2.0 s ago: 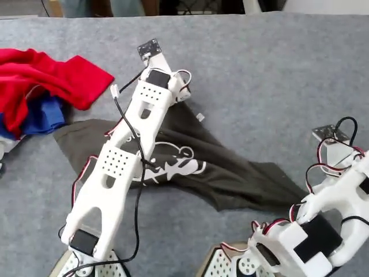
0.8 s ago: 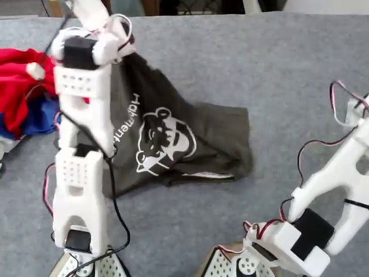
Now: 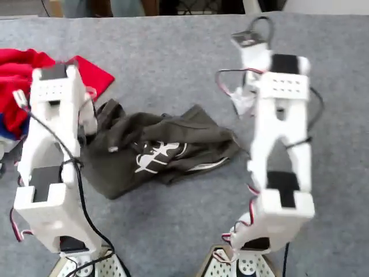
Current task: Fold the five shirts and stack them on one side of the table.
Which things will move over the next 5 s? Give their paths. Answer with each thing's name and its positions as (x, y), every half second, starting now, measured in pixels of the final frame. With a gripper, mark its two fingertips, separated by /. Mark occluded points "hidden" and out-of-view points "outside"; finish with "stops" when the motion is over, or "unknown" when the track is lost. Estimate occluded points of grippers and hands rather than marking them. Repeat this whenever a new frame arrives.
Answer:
dark olive printed T-shirt: (153, 148) (153, 150) (152, 151) (152, 151) (152, 151) (152, 150) (153, 144) (149, 104) (222, 126) (227, 150) (232, 174)
left gripper: (88, 149)/(93, 149) (85, 177)/(90, 177) (82, 181)/(86, 181) (82, 181)/(86, 181) (82, 181)/(86, 181) (82, 180)/(86, 180) (79, 173)/(84, 171) (39, 100)/(44, 98) (0, 101)/(0, 98) (0, 138)/(0, 134) (0, 174)/(0, 170)
right gripper: (238, 119)/(251, 113) (205, 114)/(218, 109) (193, 113)/(206, 107) (193, 117)/(205, 110) (194, 122)/(202, 117) (195, 117)/(199, 114) (192, 91)/(197, 88) (246, 7)/(253, 4) (368, 69)/(368, 69) (368, 86)/(368, 86) (368, 102)/(368, 103)

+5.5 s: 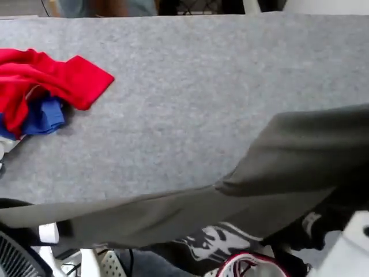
dark olive printed T-shirt: (238, 197) (226, 153) (186, 110) (182, 99) (177, 98) (177, 121) (177, 132) (179, 138) (179, 143) (179, 147) (171, 148)
left gripper: (0, 211)/(0, 207) (0, 144)/(2, 141) (51, 66)/(56, 64) (75, 49)/(80, 47) (75, 39)/(80, 37) (87, 76)/(92, 75) (93, 114)/(97, 113) (91, 147)/(96, 147) (91, 161)/(95, 161) (91, 169)/(95, 170) (68, 149)/(74, 148)
right gripper: (368, 118)/(368, 119) (368, 58)/(368, 59) (300, 0)/(307, 0) (269, 0)/(275, 0) (258, 2)/(263, 0) (247, 38)/(252, 35) (248, 68)/(252, 65) (249, 98)/(254, 95) (252, 134)/(257, 131) (255, 173)/(259, 169) (270, 150)/(278, 145)

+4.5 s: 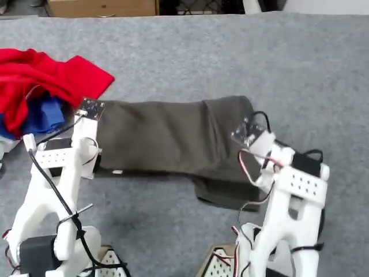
dark olive printed T-shirt: (179, 147) (171, 148) (142, 158) (137, 171) (137, 176) (148, 172) (177, 157) (180, 155) stops
left gripper: (91, 169)/(95, 170) (68, 149)/(74, 148) (19, 97)/(27, 95) (30, 129)/(37, 127) (43, 152)/(49, 149) (56, 157)/(61, 155) (77, 153)/(82, 151) (82, 152)/(87, 150) stops
right gripper: (255, 173)/(259, 169) (270, 150)/(278, 145) (325, 71)/(336, 68) (227, 126)/(240, 117) (180, 156)/(191, 147) (192, 142)/(199, 136) (226, 111)/(233, 107) (227, 119)/(240, 111) (211, 158)/(222, 144) (174, 213)/(177, 195) (173, 215)/(175, 201)

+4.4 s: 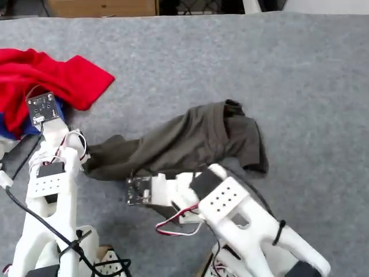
dark olive printed T-shirt: (180, 155) (180, 155) (180, 155) (180, 155) (181, 147) (186, 120) (205, 137) (208, 163) (211, 165) (221, 172) (200, 142)
left gripper: (80, 151)/(85, 148) (80, 151)/(85, 148) (80, 151)/(85, 148) (80, 151)/(85, 148) (72, 141)/(78, 139) (33, 93)/(39, 92) (7, 114)/(9, 111) (0, 148)/(3, 145) (0, 175)/(3, 172) (3, 185)/(4, 181) (20, 127)/(23, 124)
right gripper: (174, 212)/(177, 194) (173, 215)/(175, 199) (172, 217)/(174, 205) (170, 215)/(171, 210) (161, 180)/(164, 175) (229, 83)/(236, 79) (324, 47)/(327, 46) (357, 65)/(361, 66) (359, 92)/(366, 93) (360, 88)/(360, 90) (313, 53)/(316, 52)

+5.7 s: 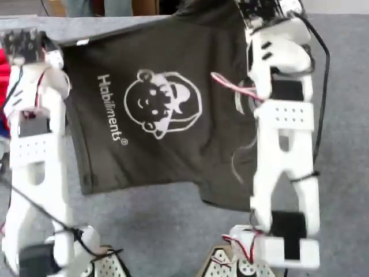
dark olive printed T-shirt: (170, 101) (173, 122) (176, 142) (175, 148) stops
left gripper: (44, 46)/(50, 44) (66, 86)/(71, 84) (89, 145)/(94, 145) (92, 174)/(98, 174) (92, 183)/(98, 183) (93, 185)/(100, 186) (91, 180)/(99, 181) (82, 163)/(95, 164) (73, 147)/(91, 147) (78, 132)/(92, 128) (76, 134)/(88, 130)
right gripper: (247, 3)/(253, 1) (241, 28)/(246, 25) (240, 86)/(245, 83) (246, 140)/(250, 136) (248, 168)/(252, 164) (246, 182)/(251, 177) (246, 185)/(252, 179) (247, 171)/(256, 163) (248, 158)/(261, 148) (234, 123)/(247, 115) (231, 119)/(243, 114)

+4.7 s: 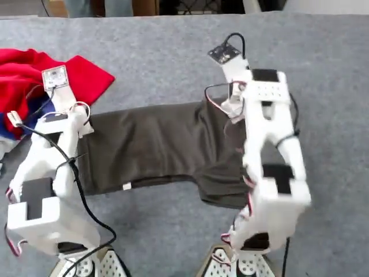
left gripper: (80, 132)/(93, 127) (74, 136)/(85, 132) (82, 124)/(94, 121) (91, 122)/(103, 120) (87, 125)/(97, 123) (76, 116)/(87, 114) (72, 134)/(83, 131) (70, 158)/(80, 156) (70, 163)/(80, 161) (72, 162)/(82, 160) (74, 164)/(84, 162)
right gripper: (229, 119)/(243, 113) (232, 119)/(244, 114) (235, 102)/(248, 99) (234, 106)/(246, 101) (237, 110)/(248, 106) (244, 97)/(256, 93) (240, 108)/(252, 101) (234, 126)/(245, 115) (229, 166)/(240, 155) (230, 178)/(243, 168) (229, 180)/(242, 171)

